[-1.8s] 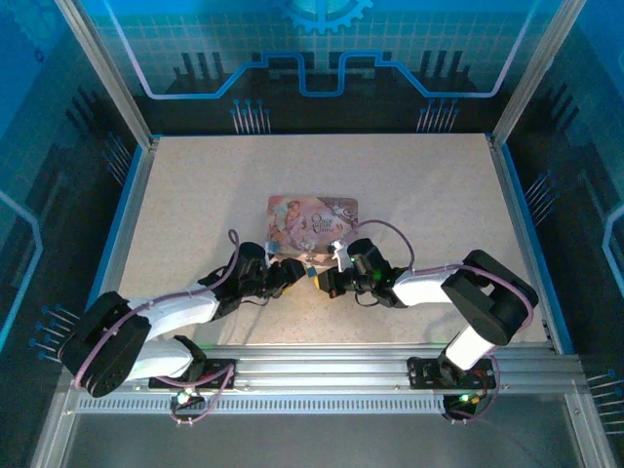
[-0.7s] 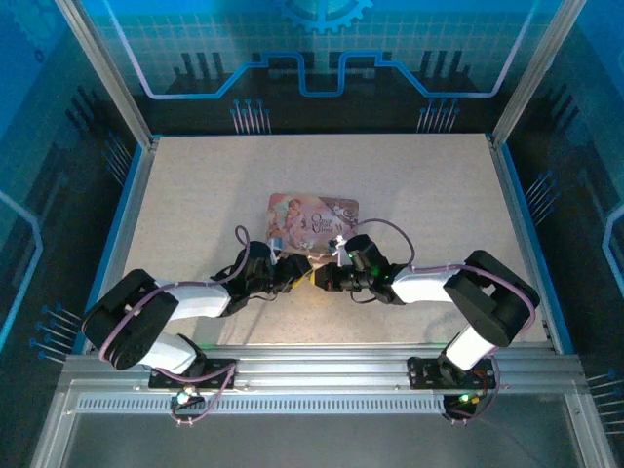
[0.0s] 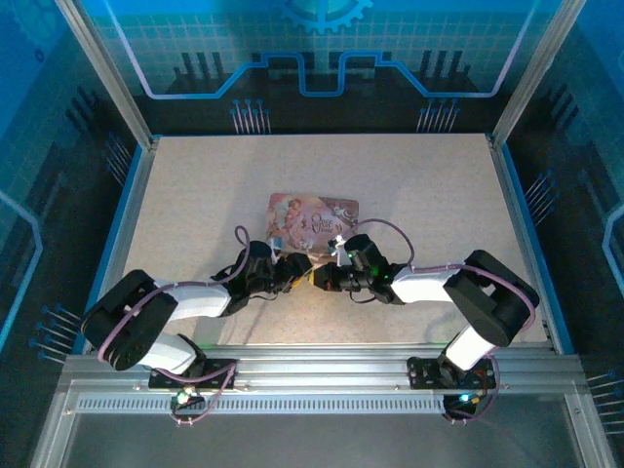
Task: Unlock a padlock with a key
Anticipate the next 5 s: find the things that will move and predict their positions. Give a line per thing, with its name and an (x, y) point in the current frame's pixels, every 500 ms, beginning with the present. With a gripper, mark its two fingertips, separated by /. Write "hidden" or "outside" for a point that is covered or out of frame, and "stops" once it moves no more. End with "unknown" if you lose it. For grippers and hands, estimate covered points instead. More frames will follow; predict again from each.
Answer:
robot's right gripper: (311, 274)/(311, 274) (310, 274)/(311, 274) (310, 271)/(310, 271) (311, 270)/(315, 272) (322, 270)/(335, 267) (337, 265)/(357, 242) (337, 282)/(349, 254) (326, 283)/(335, 258) (316, 277)/(323, 263) (315, 268)/(318, 263) (316, 264)/(317, 262)

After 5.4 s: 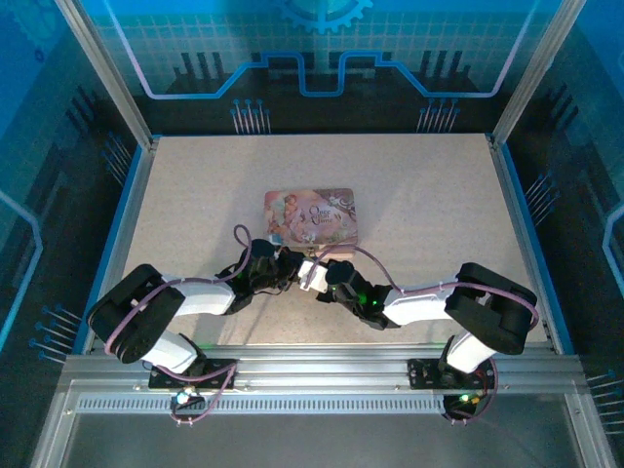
robot's right gripper: (317, 263)/(317, 262) (316, 261)/(317, 261) (316, 261)/(317, 260) (318, 260)/(319, 260) (321, 260)/(321, 260) (320, 260)/(323, 259) (325, 258)/(334, 253) (323, 274)/(332, 261) (321, 271)/(328, 259) (321, 265)/(325, 258) (322, 262)/(323, 260)

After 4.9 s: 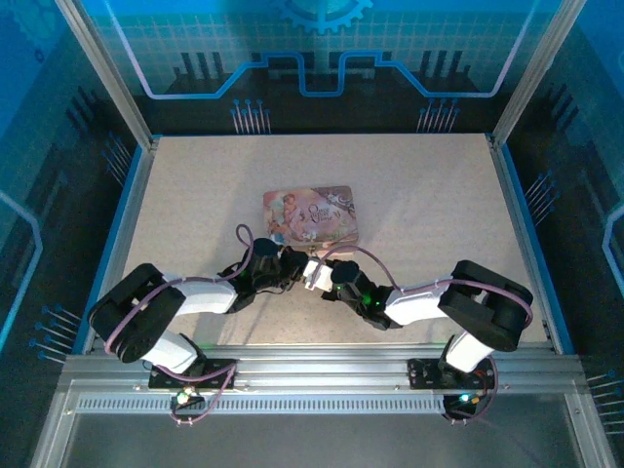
robot's left gripper: (312, 259)/(312, 258) (312, 259)/(312, 258) (312, 259)/(313, 258) (314, 260)/(314, 260) (314, 260)/(315, 260) (314, 260)/(315, 259) (314, 260)/(315, 259) (314, 260)/(315, 259) (315, 258)/(315, 257) (314, 261)/(318, 256) (302, 270)/(311, 260)

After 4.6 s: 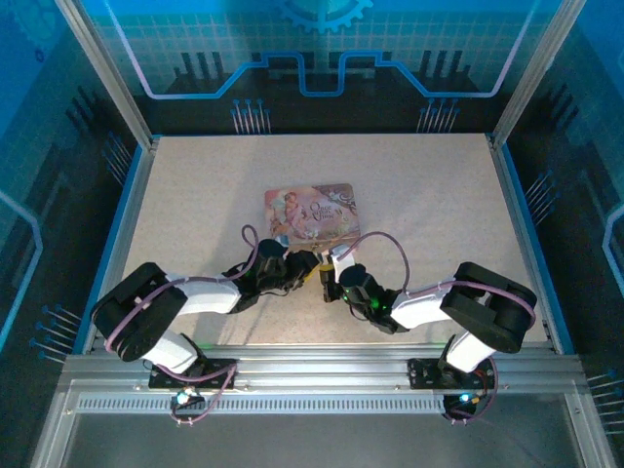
pink illustrated tin box: (312, 221) (312, 221) (312, 221) (312, 221) (312, 221) (309, 221) (302, 222) (297, 224) stops
small metal key: (324, 264) (324, 265) (324, 266) (309, 267) (302, 259) (305, 259) (310, 260) stops
robot's left gripper: (313, 265)/(318, 259) (297, 268)/(307, 258) (260, 257)/(278, 244) (243, 241)/(262, 227) (251, 228)/(270, 217) (256, 236)/(271, 227) (262, 251)/(276, 243) (257, 251)/(273, 242) (286, 230)/(301, 224) (291, 235)/(306, 230) (290, 238)/(305, 233)
robot's right gripper: (324, 264)/(324, 264) (328, 263)/(328, 263) (325, 266)/(326, 266) (322, 268)/(327, 269) (325, 256)/(340, 258) (321, 239)/(337, 241) (321, 229)/(337, 230) (329, 244)/(344, 243) (321, 247)/(334, 244) (312, 248)/(325, 245) (311, 248)/(321, 244)

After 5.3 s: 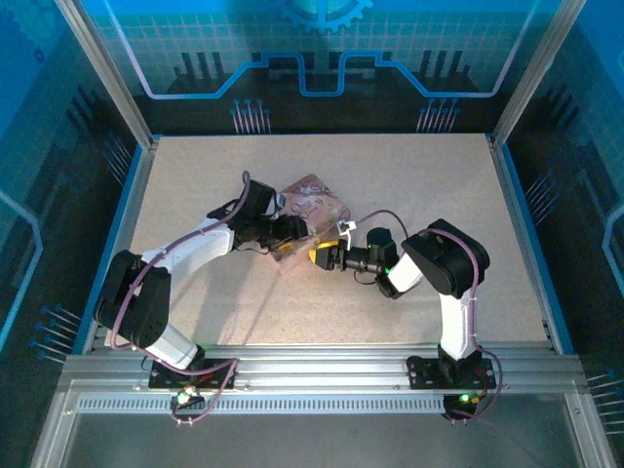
small blue padlock: (314, 252) (314, 257) (314, 258) (316, 258) (317, 257) (320, 252) (328, 245) (344, 248) (356, 276) (363, 297) (356, 294)
small metal key: (310, 260) (310, 265) (309, 266) (310, 266) (312, 265) (315, 258) (323, 251) (339, 256) (353, 286) (363, 308) (360, 304)
robot's left gripper: (290, 237)/(305, 232) (290, 238)/(305, 233) (290, 238)/(305, 233) (290, 238)/(305, 234) (290, 238)/(305, 234) (291, 238)/(305, 234) (289, 238)/(305, 234) (270, 227)/(289, 222) (240, 237)/(265, 232) (234, 241)/(261, 237) (228, 240)/(256, 235)
robot's right gripper: (310, 248)/(319, 244) (313, 251)/(319, 248) (317, 250)/(319, 249) (321, 249)/(321, 249) (322, 248)/(323, 248) (326, 242)/(326, 242) (337, 235)/(337, 235) (354, 236)/(354, 236) (370, 270)/(370, 270) (365, 287)/(365, 287) (353, 281)/(357, 281)

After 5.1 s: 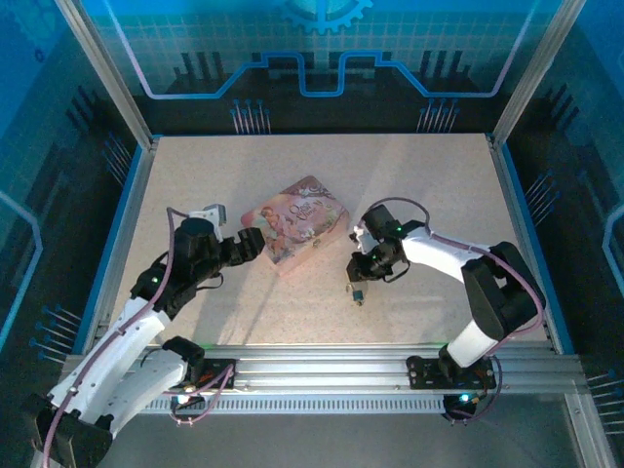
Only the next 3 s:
robot's left gripper: (227, 237)/(256, 232) (203, 219)/(237, 211) (180, 222)/(216, 212) (180, 228)/(216, 222) (188, 227)/(223, 223) (200, 219)/(234, 219) (198, 216)/(231, 216)
robot's right gripper: (351, 275)/(355, 275) (369, 231)/(381, 228) (412, 217)/(441, 221) (424, 218)/(455, 225) (411, 215)/(443, 214) (403, 220)/(435, 215) (403, 220)/(435, 215)

